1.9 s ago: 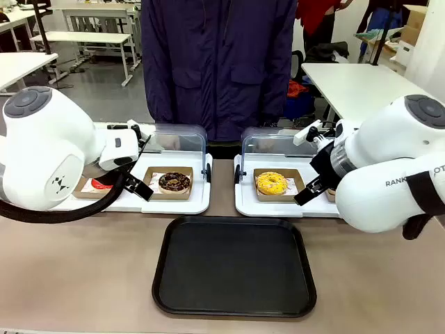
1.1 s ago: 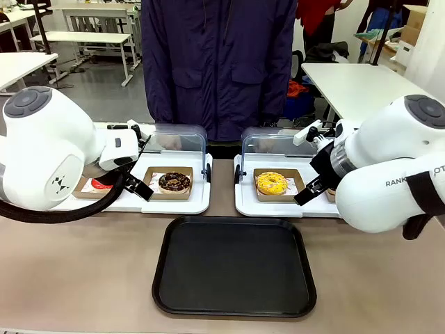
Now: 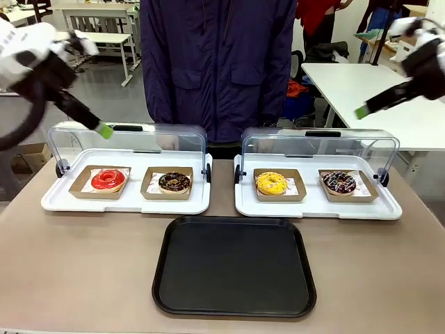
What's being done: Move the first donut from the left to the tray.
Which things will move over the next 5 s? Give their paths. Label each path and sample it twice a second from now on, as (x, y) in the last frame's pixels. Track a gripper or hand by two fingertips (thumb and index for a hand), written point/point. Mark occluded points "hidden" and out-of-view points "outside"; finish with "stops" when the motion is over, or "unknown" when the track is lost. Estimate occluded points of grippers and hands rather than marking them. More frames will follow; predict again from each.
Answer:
robot's left gripper: (116, 138)/(101, 124) (74, 131)/(71, 116) (78, 134)/(74, 119) (32, 110)/(30, 100) (8, 109)/(7, 96) outside outside stops
robot's right gripper: (378, 109)/(350, 117) (423, 109)/(405, 114) (422, 109)/(403, 115) outside outside outside outside outside stops

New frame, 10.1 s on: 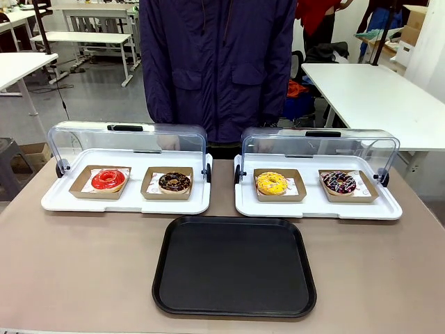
hand on the left: (177, 148)/(171, 152) (177, 149)/(171, 153) (176, 149)/(170, 153) (175, 148)/(169, 152) (175, 148)/(169, 152) (175, 148)/(169, 152) (156, 128)/(151, 136) (120, 101)/(117, 114) (102, 107)/(97, 122) (91, 110)/(86, 127) (91, 110)/(86, 127)
hand on the right: (258, 150)/(263, 154) (258, 150)/(262, 154) (257, 150)/(262, 154) (257, 150)/(262, 154) (256, 150)/(261, 154) (256, 150)/(261, 154) (256, 150)/(260, 154) (254, 149)/(259, 154) (251, 147)/(256, 153) (247, 144)/(251, 150) (244, 141)/(248, 148)

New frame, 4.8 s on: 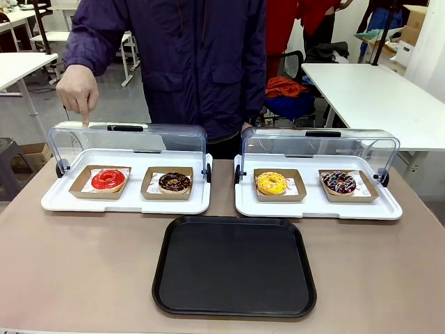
red glazed donut in a paper box: (102, 182) (102, 182) (102, 182) (102, 182) (102, 182) (102, 182) (102, 182) (101, 182) (101, 182) (100, 181) (110, 170)
hand on the left: (92, 110)/(86, 127) (91, 109)/(86, 127) (92, 109)/(86, 127) (92, 109)/(86, 127) (92, 109)/(86, 127) (92, 110)/(86, 127) (92, 110)/(86, 127) (112, 113)/(106, 126) (136, 116)/(131, 126) (161, 125)/(156, 132) (177, 147)/(171, 152)
hand on the right: (243, 141)/(247, 148) (245, 142)/(250, 149) (255, 149)/(260, 154) (256, 149)/(261, 154) stops
robot's left gripper: outside outside/(5, 106) (32, 161)/(51, 143) (50, 202)/(69, 179) (60, 209)/(76, 184) (64, 207)/(79, 183) (70, 204)/(84, 182) (75, 203)/(84, 188) (78, 198)/(79, 196) (77, 197)/(77, 196) (83, 187)/(83, 187)

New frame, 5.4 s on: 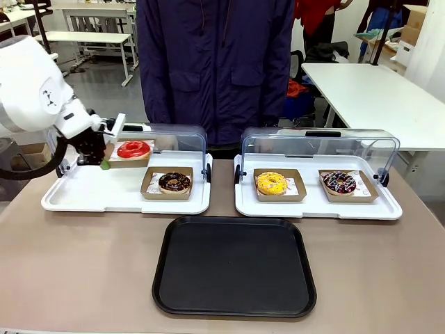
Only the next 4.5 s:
red glazed donut in a paper box: (128, 152) (157, 169) (164, 179) (199, 202) (235, 229) (238, 248) (236, 255) (234, 259) (234, 259) (229, 258)
robot's left gripper: (107, 168)/(107, 168) (134, 181)/(134, 181) (137, 197)/(137, 197) (166, 208)/(166, 208) (211, 250)/(211, 249) (212, 271)/(212, 270) (210, 282)/(210, 281) (209, 302)/(213, 275) (209, 294)/(213, 255) (188, 271)/(193, 232)

